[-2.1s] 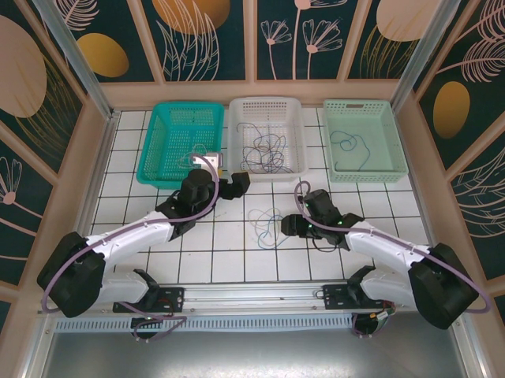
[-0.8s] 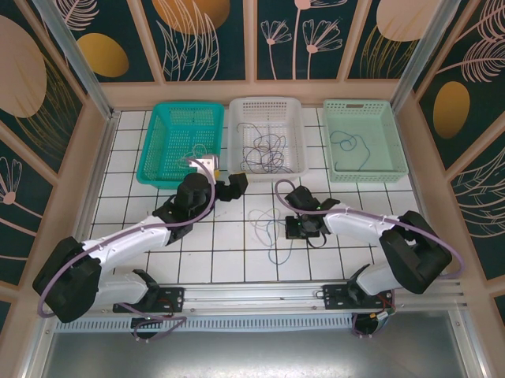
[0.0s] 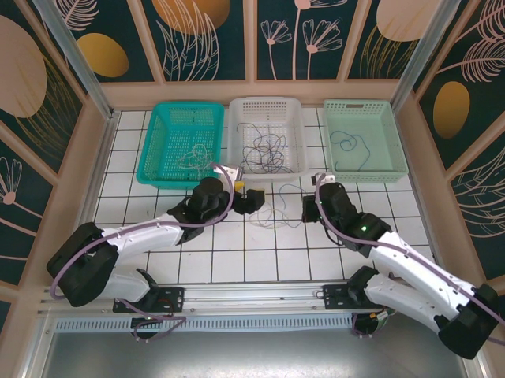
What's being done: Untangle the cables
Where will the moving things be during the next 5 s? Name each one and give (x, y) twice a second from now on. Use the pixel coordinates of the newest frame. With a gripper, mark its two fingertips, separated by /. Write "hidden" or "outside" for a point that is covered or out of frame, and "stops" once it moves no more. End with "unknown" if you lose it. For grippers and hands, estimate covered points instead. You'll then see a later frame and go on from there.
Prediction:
blue cable: (292, 204) (290, 202) (288, 206) (287, 212) (291, 205) (294, 196) (295, 189) (297, 183) (307, 181) (322, 171) (339, 162)
white cable: (267, 217) (268, 217) (268, 220) (269, 223) (271, 220) (273, 218) (274, 219) (276, 219) (278, 217) (277, 215) (275, 214)
robot's left gripper: (244, 184)/(264, 191) (275, 187)/(288, 198) (279, 184)/(281, 186) (269, 185)/(271, 187) (250, 175)/(266, 187) (274, 194)/(285, 209) (282, 215)/(292, 229) (278, 219)/(287, 231) (283, 216)/(283, 216) (268, 216)/(268, 216) (269, 212)/(269, 212)
robot's right gripper: (307, 198)/(307, 198) (303, 193)/(304, 193) (302, 196)/(302, 196) (296, 203)/(296, 203) (304, 197)/(304, 197) (302, 190)/(302, 190) (307, 182)/(308, 182) (309, 177)/(309, 177) (312, 177)/(313, 177) (339, 163)/(339, 163) (380, 153)/(380, 153)

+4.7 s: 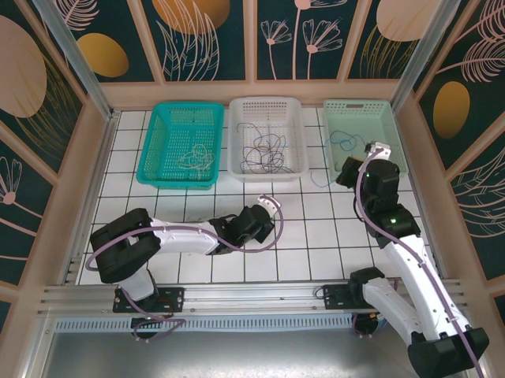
blue cable: (328, 166) (344, 161) (360, 155) stops
white cable: (275, 215) (275, 213) (275, 212) (274, 211) (272, 210) (271, 208) (275, 208) (275, 207) (277, 208) (280, 209) (284, 204)
robot's left gripper: (268, 215)/(268, 215) (271, 210)/(271, 210) (274, 209)/(274, 209) (275, 206)/(275, 206) (275, 200)/(275, 200) (274, 198)/(274, 198) (281, 201)/(281, 201) (281, 200)/(281, 200) (276, 200)/(276, 200) (286, 209)/(286, 209) (289, 214)/(289, 215)
robot's right gripper: (350, 159)/(350, 159) (393, 156)/(393, 156) (382, 156)/(383, 156) (386, 143)/(389, 146) (352, 137)/(367, 147) (299, 175)/(314, 171) (281, 192)/(292, 183) (279, 190)/(290, 182) (275, 188)/(286, 179) (276, 186)/(288, 177) (289, 163)/(305, 159)

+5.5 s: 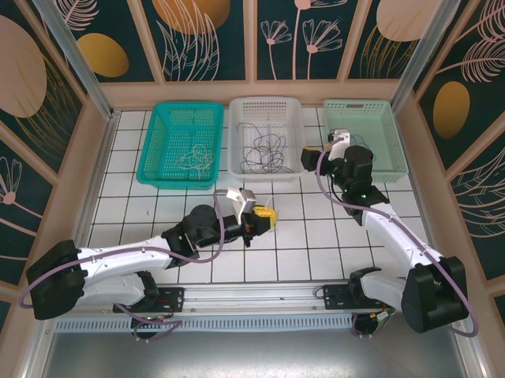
robot's left gripper: (276, 214)/(277, 214) (271, 201)/(272, 201) (272, 197)/(273, 198) (276, 199)/(276, 200) (279, 202)/(279, 203) (273, 198)/(273, 199) (281, 206)/(281, 208) (280, 206)/(280, 208) (288, 209)/(288, 211) (282, 207)/(282, 208) (275, 198)/(276, 200)
robot's right gripper: (305, 148)/(324, 146) (289, 185)/(304, 179) (280, 203)/(293, 195) (275, 207)/(288, 195) (274, 202)/(287, 189) (273, 212)/(285, 196) (268, 211)/(279, 193) (269, 213)/(279, 194) (269, 204)/(280, 191) stops

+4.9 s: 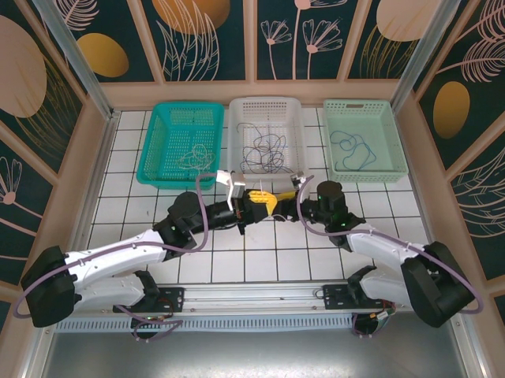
white cable: (270, 206) (269, 206) (274, 201) (278, 196) (279, 194) (281, 190) (282, 191) (285, 194) (279, 194) (275, 192) (269, 188)
robot's left gripper: (276, 199)/(276, 200) (277, 202)/(277, 204) (279, 193)/(280, 194) (289, 190)/(290, 191) (288, 186)/(289, 187) (288, 181)/(289, 182) (291, 185)/(292, 186) (295, 188)/(296, 190) (296, 184)/(297, 186) (291, 181)/(292, 182) (279, 160)/(281, 162)
robot's right gripper: (267, 203)/(278, 197) (270, 209)/(281, 193) (271, 212)/(281, 194) (270, 211)/(280, 194) (270, 212)/(280, 194) (276, 211)/(289, 194) (279, 203)/(291, 187) (275, 201)/(281, 189) (269, 202)/(273, 193) (267, 204)/(271, 195) (270, 218)/(274, 210)

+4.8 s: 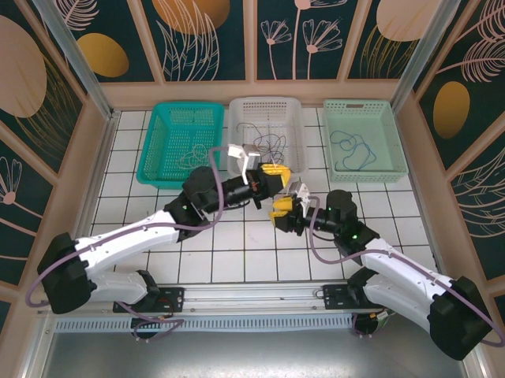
white cable: (272, 189) (265, 187) (263, 182) (266, 176) (264, 173) (254, 169) (241, 160) (238, 153) (249, 163) (246, 166) (242, 169)
robot's left gripper: (288, 170)/(289, 172) (278, 158)/(280, 161) (277, 152)/(279, 154) (279, 151)/(281, 152) (277, 148)/(279, 150) (251, 140)/(255, 141) (231, 136)/(236, 137) (205, 146)/(220, 149) (214, 148)/(231, 157) (220, 143)/(235, 156) (236, 154)/(236, 154)
robot's right gripper: (269, 214)/(273, 205) (270, 219)/(279, 204) (275, 202)/(286, 189) (268, 189)/(278, 179) (266, 174)/(269, 172) (261, 168)/(262, 168) (248, 159)/(250, 158) (244, 142)/(245, 142) (246, 151)/(246, 150) (250, 161)/(250, 161) (255, 161)/(255, 159)

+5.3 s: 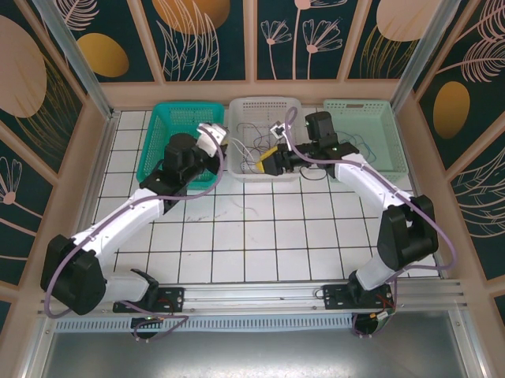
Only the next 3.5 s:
white cable: (240, 171) (207, 133) (187, 126) (191, 148) (191, 154) (190, 160) stops
robot's left gripper: (224, 140)/(224, 140) (181, 111)/(181, 111) (169, 107)/(169, 107) (168, 144)/(180, 142) (152, 150)/(180, 144) (145, 175)/(174, 173) (136, 177)/(165, 174) (136, 171)/(164, 167)
robot's right gripper: (257, 165)/(261, 159) (259, 166)/(265, 161) (261, 169)/(268, 163) (289, 167)/(305, 163) (337, 174)/(360, 177) (349, 175)/(370, 181) (344, 170)/(370, 175) (343, 170)/(369, 175)

